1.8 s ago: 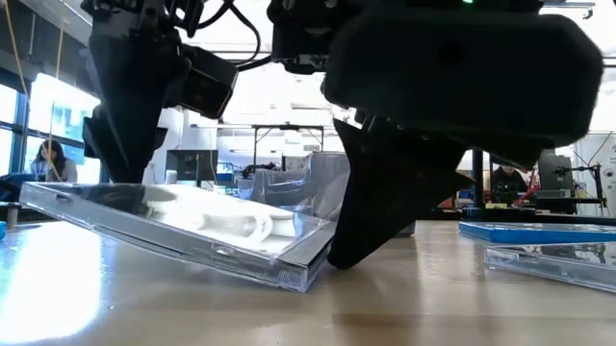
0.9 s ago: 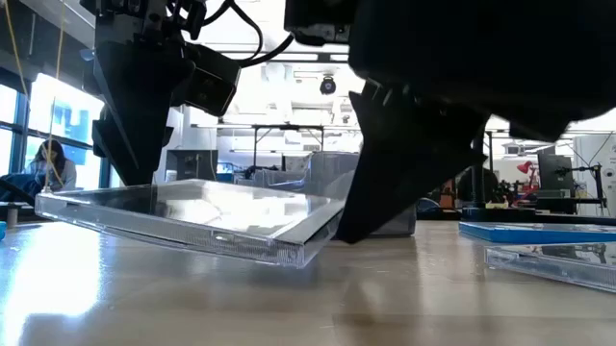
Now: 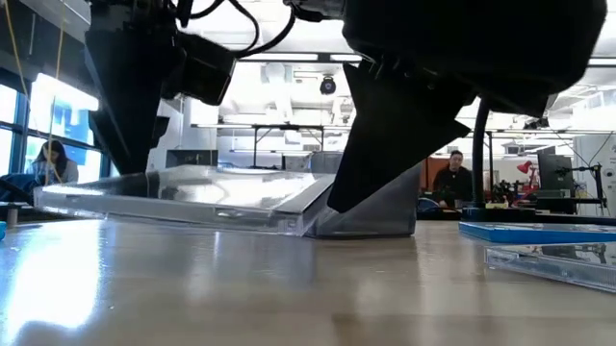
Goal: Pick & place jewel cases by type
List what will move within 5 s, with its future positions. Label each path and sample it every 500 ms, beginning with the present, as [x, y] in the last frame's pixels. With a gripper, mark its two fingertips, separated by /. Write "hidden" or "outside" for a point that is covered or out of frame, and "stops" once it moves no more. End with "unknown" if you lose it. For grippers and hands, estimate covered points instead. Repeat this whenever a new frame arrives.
clear jewel case with black tray: [194, 198] [219, 157] [296, 109] [520, 146] [518, 202] [518, 228] stops
robot's left gripper: [146, 177]/[149, 151] [169, 152]/[170, 133] [238, 111]/[243, 101] [316, 91]/[325, 75] [313, 104]/[322, 90] [325, 78]/[328, 57] [325, 75]/[328, 54] [325, 75]/[328, 55] [325, 76]/[328, 56] [329, 76]/[332, 58] [328, 77]/[331, 60]
robot's right gripper: [295, 231]/[308, 212] [300, 170]/[314, 158] [312, 86]/[324, 80] [345, 126]/[356, 118] [362, 147]/[370, 135] [444, 135]/[437, 125] [519, 238]/[493, 210] [534, 282]/[500, 245] [507, 262]/[480, 224] [473, 272]/[450, 237] [463, 277]/[446, 248]

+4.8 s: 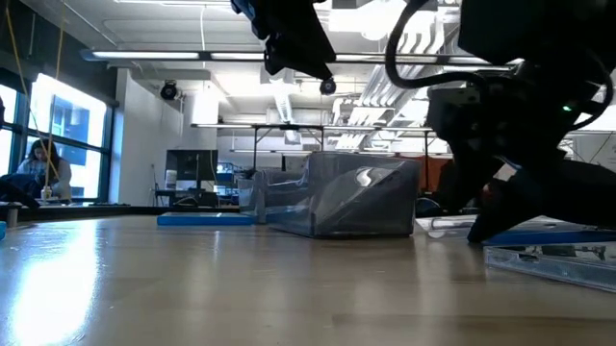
robot's left gripper: [329, 77]/[332, 59] [328, 77]/[331, 60] [328, 77]/[331, 60] [328, 77]/[331, 60] [340, 69]/[341, 51] [373, 82]/[376, 67] [423, 126]/[427, 113] [451, 129]/[452, 116] [452, 71]/[451, 50] [382, 27]/[377, 1] [351, 26]/[343, 0]
robot's right gripper: [459, 272]/[441, 239] [466, 275]/[453, 255] [467, 271]/[461, 261] [463, 261]/[461, 258] [487, 222]/[486, 221] [572, 177]/[552, 160] outside/[611, 197] outside outside/[603, 227] [554, 231]/[544, 200] [524, 234]/[517, 205]

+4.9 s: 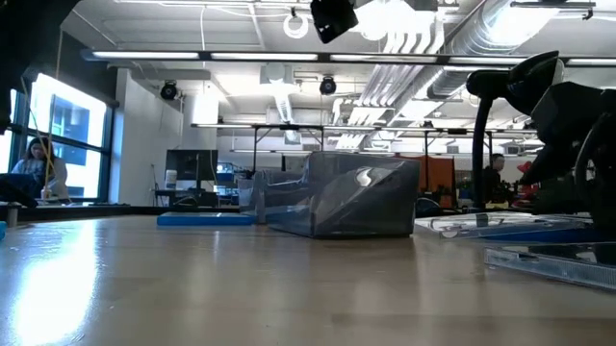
translucent gray plastic bin: [343, 195] [343, 195] [341, 195] [341, 195] [341, 195] [341, 195] [341, 195] [341, 195] [341, 195] [337, 195] [315, 195]
robot's left gripper: [353, 24]/outside [349, 33]/[342, 10] [350, 33]/[342, 10] [350, 33]/[342, 9] [350, 32]/[342, 9] [350, 32]/[342, 9] [351, 32]/[345, 9] [377, 90]/[382, 78] [411, 141]/[411, 136] [436, 172]/[441, 165] [360, 209]/[363, 207]
robot's right gripper: [529, 238]/[521, 209] [527, 226]/[525, 217] [557, 242]/[548, 227] [590, 235]/[557, 206] outside/[565, 237] [572, 275]/[539, 232] [536, 265]/[517, 235] [537, 273]/[517, 243] [554, 279]/[530, 246] [558, 282]/[533, 249] [561, 283]/[535, 250]

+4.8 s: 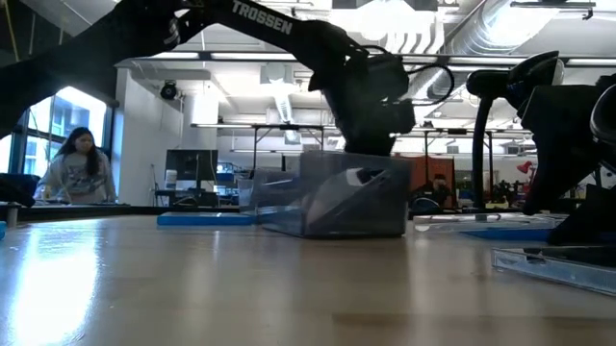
clear jewel case with black tray: [500, 223] [500, 223] [500, 223] [500, 223] [500, 224] [500, 225] [507, 212] [515, 197] [524, 186] [534, 172] [524, 143]
translucent gray plastic bin: [332, 195] [290, 195] stops
robot's left gripper: [389, 201]/[393, 197] [342, 208]/[345, 205] [430, 209]/[439, 209] [427, 214]/[436, 216] [423, 229]/[429, 229] [434, 236]/[439, 234] [438, 238]/[445, 237] [437, 241]/[445, 237] [449, 241]/[457, 230] [448, 214]/[458, 204] [397, 112]/[402, 97]
robot's right gripper: [560, 282]/[533, 249] [563, 284]/[537, 251] [559, 282]/[533, 248] [556, 280]/[532, 246] [554, 278]/[531, 244] [549, 270]/[527, 238] [548, 262]/[530, 236] [554, 228]/[540, 208] [551, 215]/[543, 204] [566, 208]/[563, 205] [548, 157]/[547, 157]

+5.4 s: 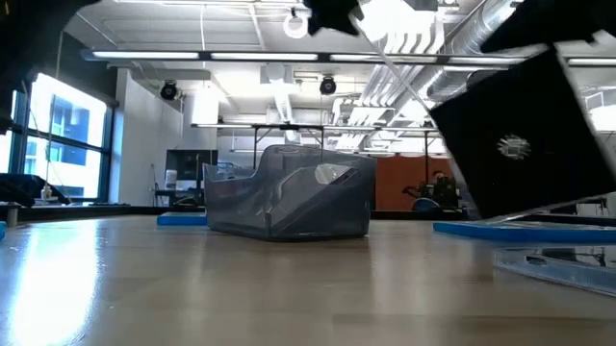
clear jewel case with black tray: [493, 120] [416, 80] [345, 50] [299, 61] [267, 83] [287, 146] [287, 178] [287, 190] stops
robot's left gripper: [360, 35]/[365, 22] outside outside outside outside outside outside outside stops
robot's right gripper: [477, 69]/[477, 69] [407, 21]/[407, 20] [357, 18]/[358, 18] [307, 30]/[307, 30] [275, 40]/[275, 40] [291, 103]/[293, 102] [273, 86]/[285, 81] [281, 35]/[289, 36] [312, 140]/[315, 138] [322, 161]/[330, 167] [318, 170]/[326, 180]

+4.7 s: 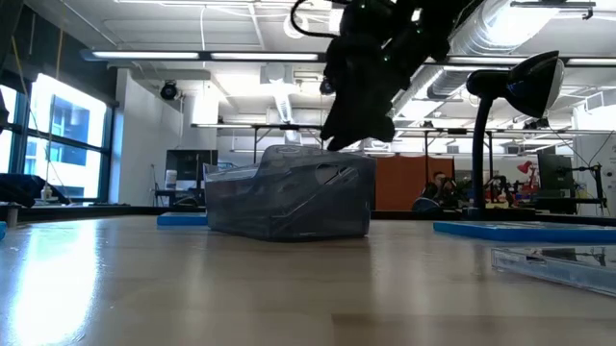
clear jewel case with black tray: [287, 190] [287, 190] [281, 182] [276, 183] [273, 185] [270, 186] [267, 185] [262, 178] [257, 170] [250, 166] [247, 165]
translucent gray plastic bin: [290, 195] [290, 195] [281, 194] [277, 193] [274, 193] [271, 192] [267, 192] [261, 191] [254, 190] [244, 189] [237, 189]
robot's right gripper: [317, 158]/[324, 168] [317, 170]/[323, 180] [310, 172]/[316, 182] [305, 156]/[309, 170] [313, 168]/[321, 183] [311, 170]/[319, 186] [294, 161]/[301, 179] [286, 142]/[291, 162] [284, 147]/[289, 166] [283, 147]/[286, 156] [281, 141]/[282, 145]

